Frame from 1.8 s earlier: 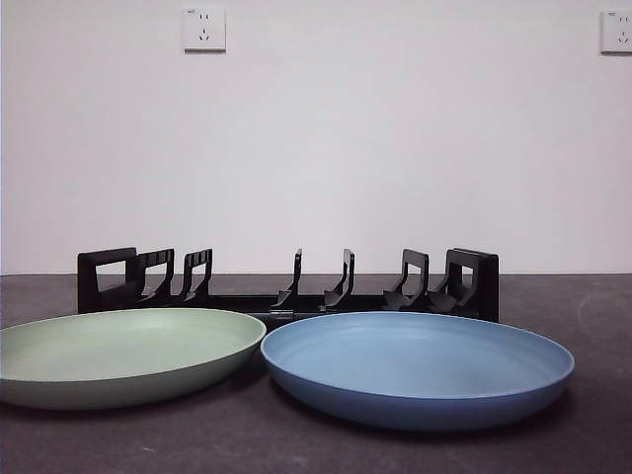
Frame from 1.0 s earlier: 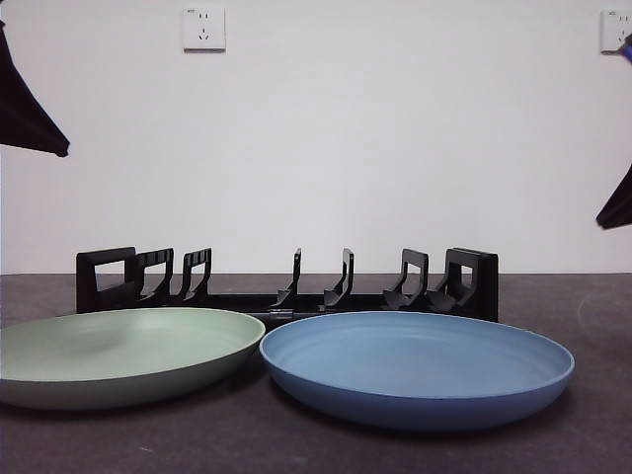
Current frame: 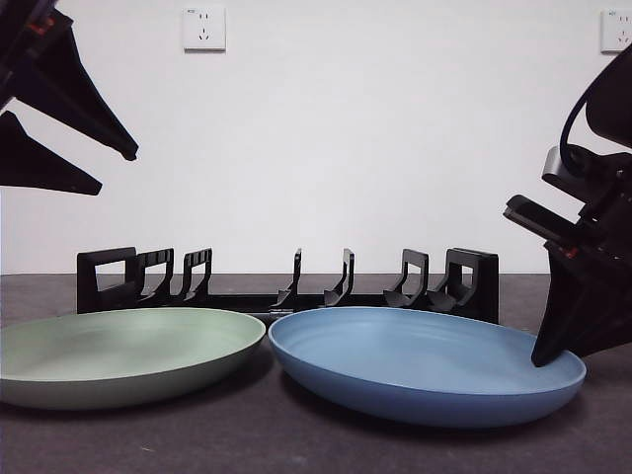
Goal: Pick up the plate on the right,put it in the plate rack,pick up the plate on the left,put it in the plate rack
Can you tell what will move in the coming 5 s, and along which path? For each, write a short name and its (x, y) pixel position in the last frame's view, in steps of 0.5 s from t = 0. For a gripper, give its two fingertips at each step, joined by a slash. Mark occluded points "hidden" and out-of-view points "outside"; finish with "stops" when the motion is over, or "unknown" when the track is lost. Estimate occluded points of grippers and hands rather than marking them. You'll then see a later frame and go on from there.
blue plate: (427, 366) (433, 258) (426, 250) (422, 245) (395, 250) (392, 114) (294, 88) (199, 97) (185, 154) (180, 200) (174, 217)
left gripper: (133, 154)/(99, 189) (236, 63)/(215, 88) (336, 212)/(321, 215) (354, 237)/(360, 272) (371, 248)/(375, 270) (424, 72)/(416, 84) (320, 23)/(311, 30) (213, 21)/(204, 22) (197, 90)/(189, 90) (198, 142)/(189, 142) (195, 162)/(186, 162)
right gripper: (536, 362)/(548, 368) (541, 254)/(551, 261) (534, 240)/(545, 246) (533, 229)/(543, 236) (510, 190)/(537, 217) (550, 27)/(578, 34) outside outside outside outside (576, 0)/(596, 5)

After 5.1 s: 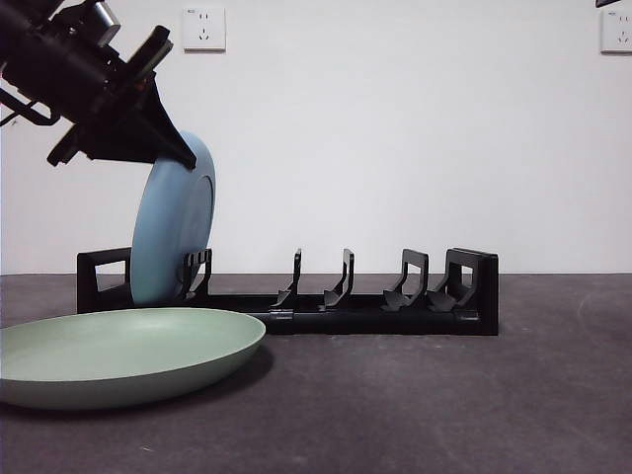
green plate: (117, 357) (117, 357) (117, 357) (117, 357) (123, 355) (148, 346) (260, 224) (284, 215) (301, 214) (372, 200) (394, 121)
left gripper: (194, 164)/(185, 164) (191, 114)/(162, 134) (149, 39)/(112, 59) (136, 2)/(101, 8) (142, 0)/(109, 3) (144, 0)/(109, 9) (244, 21)/(225, 31) (314, 186)/(316, 226) (321, 218)/(324, 237) (393, 195)/(393, 210) (426, 58)/(415, 65)
right gripper: (576, 0)/(596, 5) (503, 4)/(528, 30) (382, 107)/(412, 139) (272, 258)/(307, 280) (254, 323)/(281, 339) (294, 309)/(304, 315) (383, 200)/(390, 205) (406, 190)/(413, 194) (417, 180)/(424, 184) (466, 11)/(493, 18) outside

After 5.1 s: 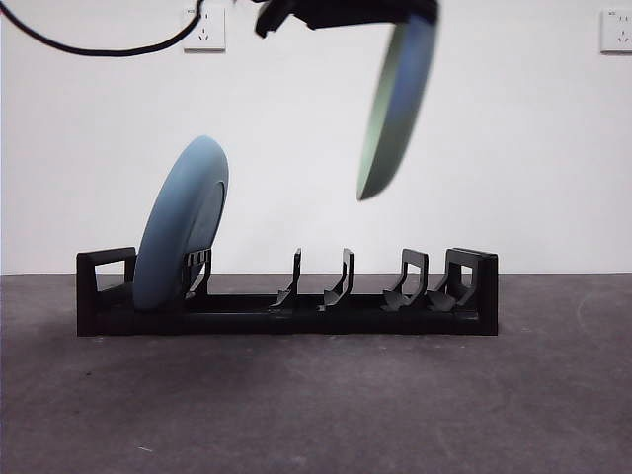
green plate: (399, 97) (338, 94) (338, 120) (337, 191) (337, 225) (341, 231) stops
left gripper: (434, 17)/(421, 21) (357, 15)/(347, 19) (354, 51)/(344, 54) (358, 129)/(349, 130) (359, 166)/(343, 173) (369, 133)/(331, 157) (373, 92)/(327, 121) outside (37, 73)/(29, 80) (33, 86)/(25, 93) outside
right gripper: outside outside outside outside outside outside outside (544, 6)/(548, 13) (542, 71)/(545, 78) (547, 96)/(551, 104) (547, 96)/(551, 104)

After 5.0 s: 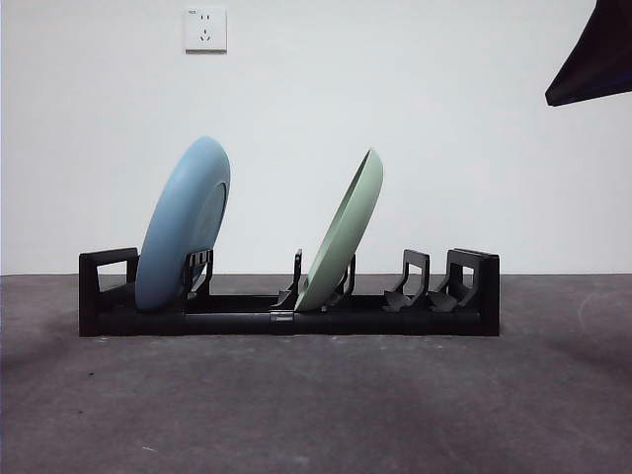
right gripper: (547, 96)/(551, 104) (547, 96)/(551, 104) (547, 96)/(551, 104) (594, 78)/(598, 86) outside outside outside outside outside outside outside

